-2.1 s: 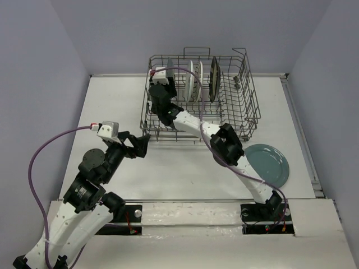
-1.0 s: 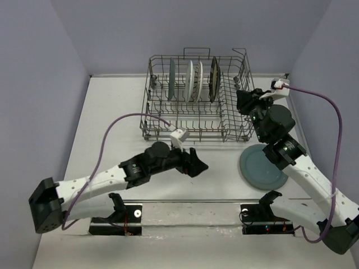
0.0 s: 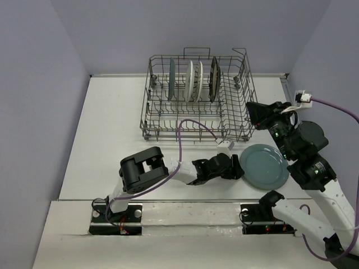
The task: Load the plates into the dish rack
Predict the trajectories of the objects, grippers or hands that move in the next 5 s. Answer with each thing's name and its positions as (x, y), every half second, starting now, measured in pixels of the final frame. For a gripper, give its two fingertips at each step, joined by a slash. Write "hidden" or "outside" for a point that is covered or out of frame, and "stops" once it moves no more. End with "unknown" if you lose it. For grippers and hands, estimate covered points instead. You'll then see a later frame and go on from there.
large teal plate: (264, 166) (264, 166) (266, 166) (238, 171) (202, 171) (186, 171) (187, 173) (186, 175) (184, 177) (185, 174) (185, 167)
robot's left gripper: (237, 170)/(245, 172) (241, 167)/(248, 168) (249, 162)/(249, 162) (223, 170)/(223, 170) (177, 166)/(177, 166) (165, 169)/(165, 169) (166, 170)/(167, 170) (165, 166)/(165, 166) (165, 161)/(165, 161) (167, 157)/(167, 157) (164, 147)/(164, 147)
robot's right gripper: (247, 101)/(249, 101) (243, 103)/(245, 103) (236, 103)/(238, 103) (222, 116)/(228, 115) (206, 151)/(213, 146) (203, 166)/(211, 165) (198, 162)/(204, 162) (197, 170)/(200, 170) (198, 184)/(200, 183) (201, 183)/(203, 181) (201, 171)/(203, 167)

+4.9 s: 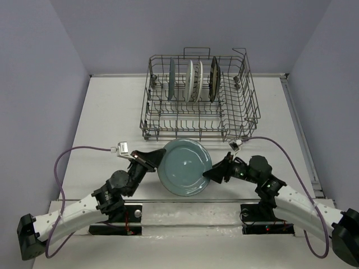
large teal plate: (185, 167) (189, 166) (187, 143) (189, 110) (205, 94) (213, 92) (212, 95) (207, 100) (205, 104) (204, 106) (205, 108)
robot's left gripper: (165, 150)/(165, 150) (168, 148)/(168, 148) (163, 131)/(168, 133) (136, 128)/(155, 130) (128, 128)/(150, 130) (131, 127)/(152, 130) stops
robot's right gripper: (201, 174)/(204, 171) (201, 164)/(201, 162) (200, 138)/(200, 138) (201, 101)/(201, 101) (216, 89)/(216, 89) (222, 86)/(222, 86) (219, 90)/(219, 90) (212, 97)/(213, 97) (212, 99)/(213, 99) (212, 102)/(213, 102) (212, 104)/(213, 104)

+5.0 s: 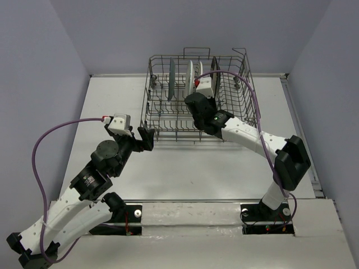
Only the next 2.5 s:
robot's left gripper: (133, 126)/(154, 129) (133, 127)/(154, 130) (133, 127)/(154, 130) (132, 126)/(153, 129) (127, 126)/(148, 128) (120, 125)/(141, 126)
robot's right gripper: (212, 104)/(213, 104) (210, 108)/(211, 107) (207, 109)/(212, 108) (202, 104)/(216, 103) (220, 105)/(239, 104) (257, 113)/(269, 111)

